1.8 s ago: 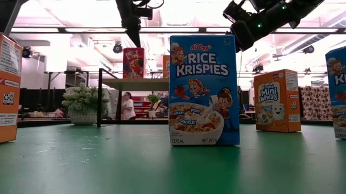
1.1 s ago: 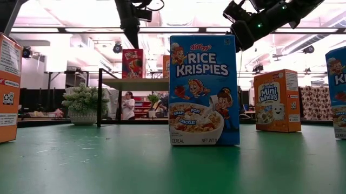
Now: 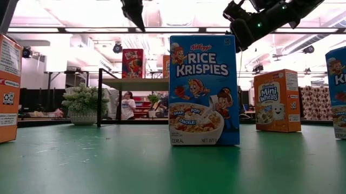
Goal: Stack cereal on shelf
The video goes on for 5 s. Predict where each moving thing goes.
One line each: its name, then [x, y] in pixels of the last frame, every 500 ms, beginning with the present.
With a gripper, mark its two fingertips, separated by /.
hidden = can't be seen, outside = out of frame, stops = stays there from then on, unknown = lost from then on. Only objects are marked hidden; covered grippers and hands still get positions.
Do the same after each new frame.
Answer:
orange Mini Wheats box: [277, 101] [277, 101] [277, 101] [277, 101] [277, 101] [277, 101] [277, 100] [271, 95] [242, 69] [213, 43] [190, 31]
robot's left gripper: [144, 29]/[144, 29] [152, 3]/[152, 3] [146, 8]/[146, 8] [136, 7]/[136, 7] stops
robot's right gripper: [208, 56]/[208, 56] [208, 55]/[208, 55] [214, 42]/[214, 42] [260, 46]/[260, 47] [275, 53]/[278, 55] [271, 68]/[281, 71] [273, 80]/[281, 80] [273, 80]/[278, 80] [259, 59]/[262, 63] [217, 20]/[220, 26] [195, 15]/[198, 20]

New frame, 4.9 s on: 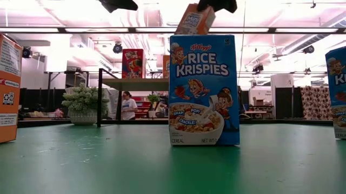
orange Mini Wheats box: [193, 27] [179, 47] hidden hidden hidden hidden hidden hidden hidden hidden [174, 64]
robot's left gripper: [136, 8]/[136, 8] [136, 8]/[136, 8] [136, 8]/[136, 8] [136, 8]/[136, 8] [138, 15]/[138, 15] [138, 19]/[138, 19] [139, 20]/[139, 20] [141, 22]/[141, 22] stops
robot's right gripper: [198, 12]/[201, 18] [182, 32]/[184, 35] [178, 44]/[181, 45] [176, 43]/[180, 45] [184, 17]/[187, 20] [200, 37]/[200, 37] [198, 56]/[198, 56] [180, 61]/[180, 61] [188, 56]/[188, 56] [194, 60]/[194, 60] [185, 61]/[185, 61]

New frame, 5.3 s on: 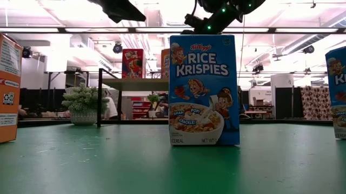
robot's left gripper: [144, 19]/[144, 19] [144, 19]/[144, 19] [144, 19]/[144, 19] [144, 19]/[144, 19] [144, 19]/[144, 19] [144, 18]/[144, 18] [145, 18]/[145, 18] [145, 18]/[145, 18] [145, 17]/[145, 17] outside outside
robot's right gripper: [183, 57]/[183, 57] [185, 61]/[185, 61] [176, 54]/[176, 54] [178, 55]/[178, 55] [182, 60]/[182, 60] [187, 60]/[187, 60] [185, 60]/[185, 60] [185, 61]/[185, 61] [190, 43]/[190, 43] [199, 24]/[199, 24] [216, 10]/[216, 10]

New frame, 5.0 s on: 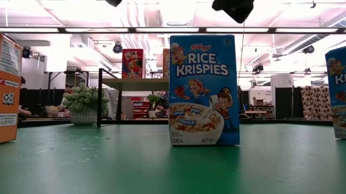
blue Rice Krispies box: [204, 90] [204, 90] [204, 90] [204, 90] [204, 90] [204, 81] [202, 59] [203, 38] [202, 44] [203, 53] [203, 63]
robot's right gripper: [216, 10]/[216, 10] [214, 18]/[210, 28] [219, 29]/[210, 48] [221, 31]/[212, 51] [220, 50]/[211, 65] [219, 52]/[212, 63] [218, 23]/[212, 37] [213, 16]/[210, 25] [204, 19]/[202, 23] [207, 42]/[205, 44] [203, 53]/[202, 56]

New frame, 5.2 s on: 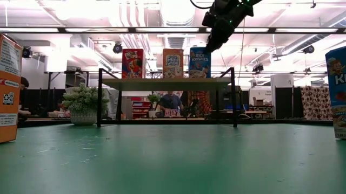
robot's right gripper: [203, 54]/[201, 56] [203, 54]/[202, 57] [202, 53]/[201, 56] [202, 53]/[201, 56] [201, 44]/[200, 48] [207, 29]/[206, 33] [212, 55]/[212, 55] [210, 54]/[210, 54] [209, 54]/[209, 54] [210, 49]/[210, 49] [194, 36]/[194, 37]

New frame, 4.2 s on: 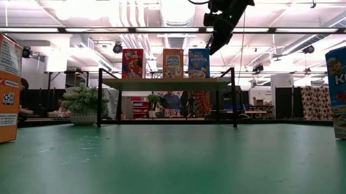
robot's right gripper: [209, 54]/[209, 54] [207, 40]/[207, 40] [190, 43]/[191, 43] [190, 46]/[190, 46] [193, 49]/[193, 49] [193, 48]/[193, 48] [192, 27]/[192, 27] [197, 14]/[197, 14] [202, 7]/[202, 7] [202, 11]/[202, 11] [208, 15]/[208, 15]

